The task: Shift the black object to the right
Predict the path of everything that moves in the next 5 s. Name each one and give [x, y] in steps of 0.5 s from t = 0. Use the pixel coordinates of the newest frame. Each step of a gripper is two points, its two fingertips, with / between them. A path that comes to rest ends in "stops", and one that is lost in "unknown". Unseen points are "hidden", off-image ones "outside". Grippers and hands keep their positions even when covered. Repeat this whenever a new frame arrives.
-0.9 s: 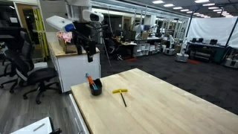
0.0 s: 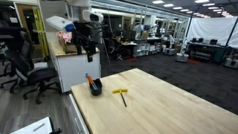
black plastic container: [96, 87] [96, 87] [96, 87] [96, 87] [96, 87] [96, 87] [96, 87] [96, 87] [96, 87] [97, 87] [102, 84]
blue hex key set with orange holder: [91, 82] [91, 82] [91, 82] [91, 82] [91, 82] [91, 82] [91, 82] [92, 82] [93, 82] [95, 82] [99, 78]
black two-finger gripper: [80, 54]/[90, 61] [79, 59]/[91, 64] [79, 64]/[92, 66] [78, 69]/[93, 68] [78, 73]/[93, 71] [78, 77]/[93, 75] [82, 84]/[96, 82] [83, 89]/[97, 85] [86, 92]/[95, 89] [90, 92]/[94, 91] [95, 89]/[98, 88]

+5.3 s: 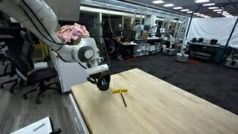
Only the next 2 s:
black plastic container: [104, 82] [116, 94] [129, 106] [132, 111] [133, 114]
blue hex key set with orange holder: [102, 77] [116, 87] [129, 98] [132, 103] [133, 105]
black two-finger gripper: [97, 87]/[100, 86] [108, 98]/[110, 98] [118, 108]/[121, 110] [120, 111]/[124, 115] [119, 112]/[125, 118]

